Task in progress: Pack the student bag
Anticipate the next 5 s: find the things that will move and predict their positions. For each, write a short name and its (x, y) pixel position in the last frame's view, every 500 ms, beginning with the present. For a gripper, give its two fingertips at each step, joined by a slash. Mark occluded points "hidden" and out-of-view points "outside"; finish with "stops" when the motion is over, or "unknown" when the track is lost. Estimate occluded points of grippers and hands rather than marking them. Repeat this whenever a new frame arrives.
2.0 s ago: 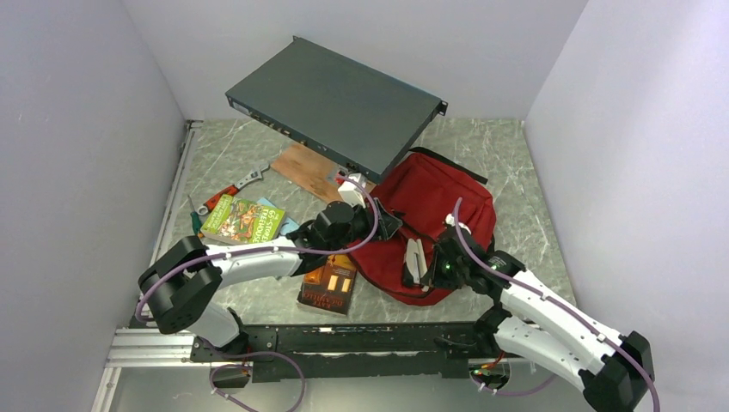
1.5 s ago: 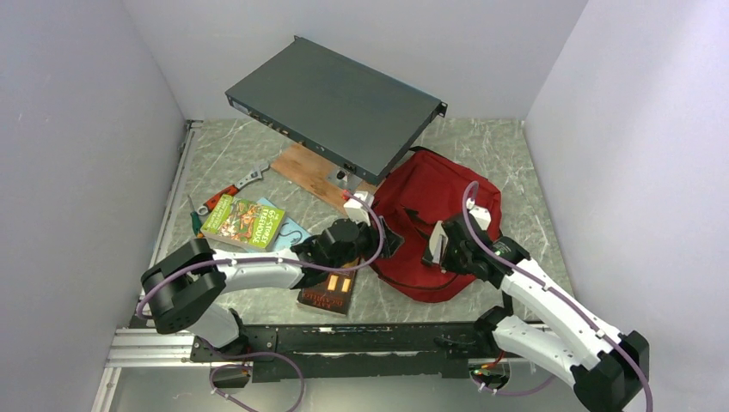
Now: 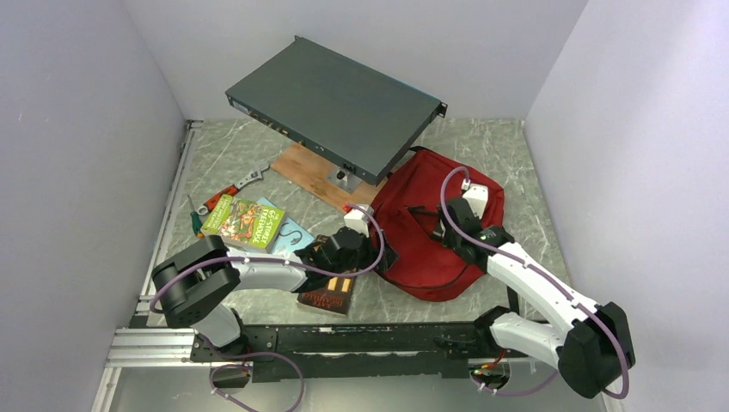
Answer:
grey and white stapler: (439, 229) hidden hidden hidden hidden hidden hidden hidden (433, 211) (427, 207) (426, 206)
robot's left gripper: (378, 252)/(397, 256) (378, 255)/(397, 258) (376, 255)/(396, 258) (375, 255)/(394, 259) (370, 260)/(390, 263) (369, 261)/(389, 264) (370, 263)/(390, 266) (369, 263)/(389, 267) (367, 263)/(388, 267) (362, 263)/(383, 267) (321, 268)/(347, 270)
robot's right gripper: (456, 234)/(456, 234) (452, 221)/(452, 221) (445, 216)/(466, 225) (434, 229)/(436, 229) (447, 214)/(449, 215) (448, 217)/(460, 222) (445, 225)/(456, 229) (414, 200)/(428, 206) (432, 217)/(437, 219) (422, 204)/(423, 204) (420, 208)/(429, 211)

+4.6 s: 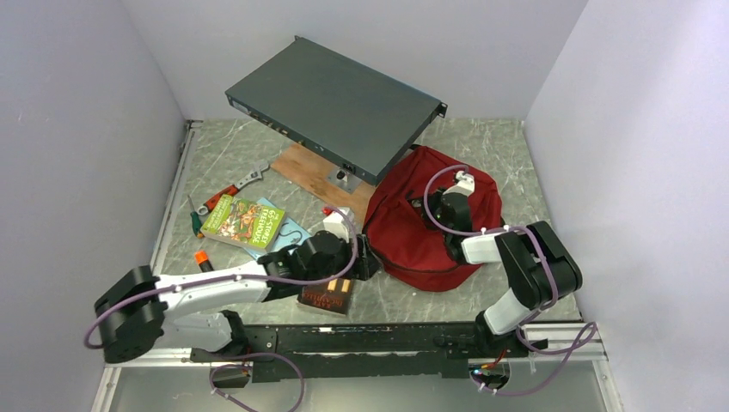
black highlighter with orange cap: (207, 269) hidden hidden (207, 270) (208, 271) hidden hidden (203, 266) (207, 264) (212, 261) (252, 253)
robot's left gripper: (359, 261)/(381, 264) (306, 266)/(335, 266) (205, 267)/(227, 240) (193, 284)/(208, 255) (200, 275)/(204, 267) (212, 257)/(214, 254) (235, 259)/(256, 239) (205, 273)/(223, 245) (209, 270)/(222, 252) (211, 266)/(217, 260) (241, 253)/(247, 247)
robot's right gripper: (422, 200)/(424, 200) (415, 210)/(426, 213) (416, 231)/(430, 231) (417, 239)/(432, 238) (420, 241)/(435, 240) (421, 243)/(436, 243) (416, 246)/(432, 245) (416, 243)/(433, 242) (415, 246)/(431, 243) (416, 245)/(433, 241) (413, 251)/(429, 248)

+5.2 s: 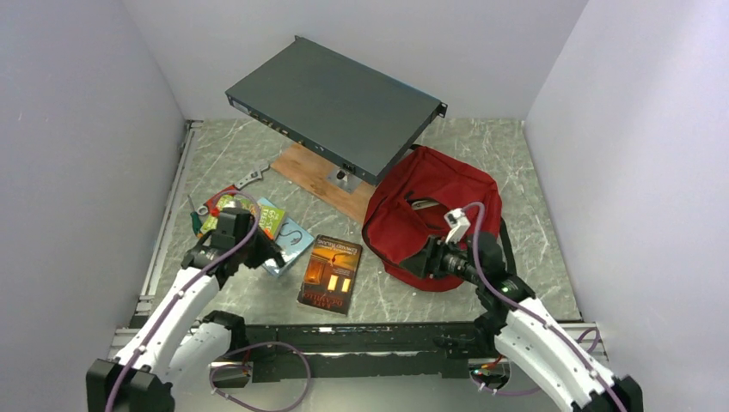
black highlighter with orange cap: (275, 249) (339, 259) (357, 265) (374, 257) (434, 228) (439, 224) hidden hidden hidden hidden hidden
robot's left gripper: (273, 254)/(279, 249) (337, 264)/(344, 261) (353, 271)/(359, 268) (344, 260)/(370, 252) (331, 252)/(361, 250) (346, 266)/(372, 270) (355, 257)/(380, 257) (378, 259)/(383, 259) (379, 262)/(379, 262) (381, 267)/(381, 267) (379, 270)/(379, 270)
robot's right gripper: (401, 263)/(414, 261) (353, 300)/(365, 293) (351, 276)/(358, 274) (362, 269)/(362, 269) (432, 237)/(433, 237) (438, 232)/(438, 232) (441, 214)/(442, 214) (441, 212)/(443, 214) (431, 213)/(453, 219) (406, 232)/(423, 226) (416, 219)/(416, 219)

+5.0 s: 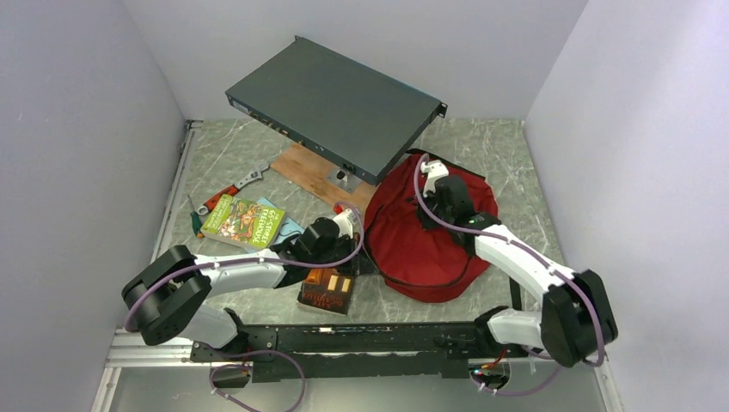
robot's left gripper: (378, 271)/(378, 271) (377, 278)/(377, 278) (376, 281)/(376, 281) (375, 286)/(375, 286) (376, 287)/(376, 287) (377, 288)/(377, 288) (377, 289)/(377, 289) (377, 289)/(377, 289) (377, 289)/(377, 289) (374, 288)/(375, 288) (365, 243)/(388, 257)
robot's right gripper: (416, 214)/(416, 214) (418, 225)/(422, 224) (403, 209)/(414, 210) (391, 232)/(400, 230) (400, 208)/(411, 211) (402, 212)/(411, 215) (399, 205)/(408, 209) (394, 209)/(401, 212) (408, 206)/(408, 206) (426, 210)/(426, 210) (404, 214)/(404, 214)

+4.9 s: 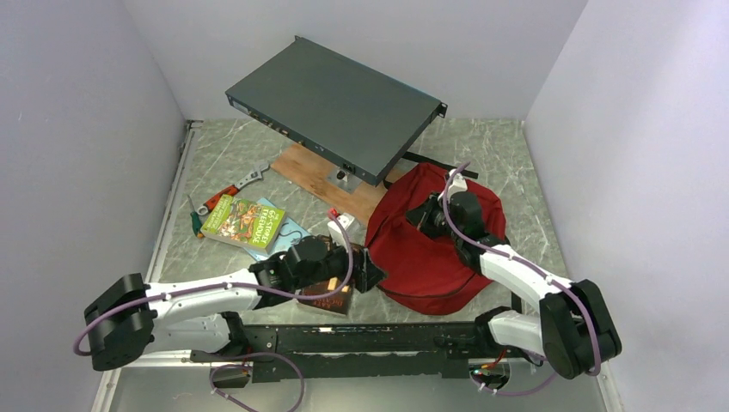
red backpack: (435, 238) (435, 240) (435, 241) (433, 241) (424, 240) (420, 240) (420, 240) (419, 240) (417, 232) stops
robot's left gripper: (366, 259)/(386, 273) (380, 226)/(398, 240) (390, 223)/(402, 234) (391, 224)/(391, 224) (380, 225)/(380, 225) (380, 220)/(385, 222) (362, 234)/(374, 240) (348, 273)/(363, 272) (352, 236)/(352, 236) (339, 242)/(353, 243) (373, 280)/(383, 286)
robot's right gripper: (406, 213)/(406, 213) (404, 216)/(404, 216) (405, 217)/(405, 217) (411, 217)/(411, 217) (477, 238)/(477, 238) (473, 218)/(481, 222) (415, 242)/(431, 243) (445, 257)/(465, 270) (427, 266)/(431, 268) (394, 293)/(399, 293) (416, 264)/(430, 269)

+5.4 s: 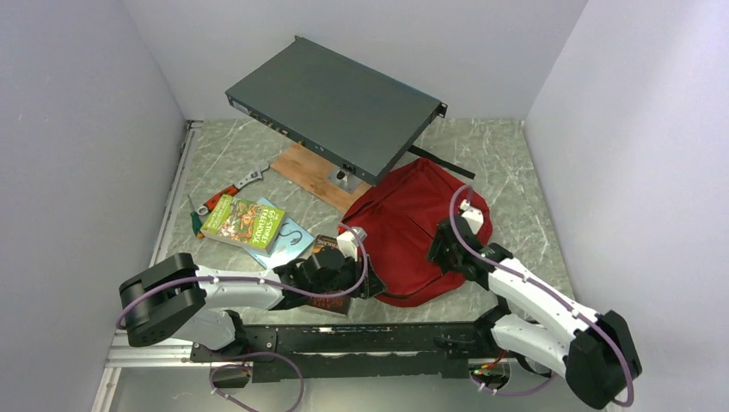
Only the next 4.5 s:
robot's left gripper: (376, 284)/(386, 287) (375, 283)/(385, 286) (375, 284)/(384, 286) (375, 284)/(383, 287) (376, 285)/(383, 286) (378, 283)/(388, 286) (393, 271)/(407, 279) (397, 286)/(410, 293) (401, 290)/(409, 294) (396, 279)/(396, 279)
robot's right gripper: (430, 253)/(445, 258) (435, 261)/(448, 264) (438, 262)/(444, 263) (441, 262)/(441, 262) (419, 273)/(419, 273) (398, 267)/(404, 268) (419, 281)/(435, 290) (416, 296)/(421, 301) (417, 294)/(417, 294) (421, 294)/(421, 294)

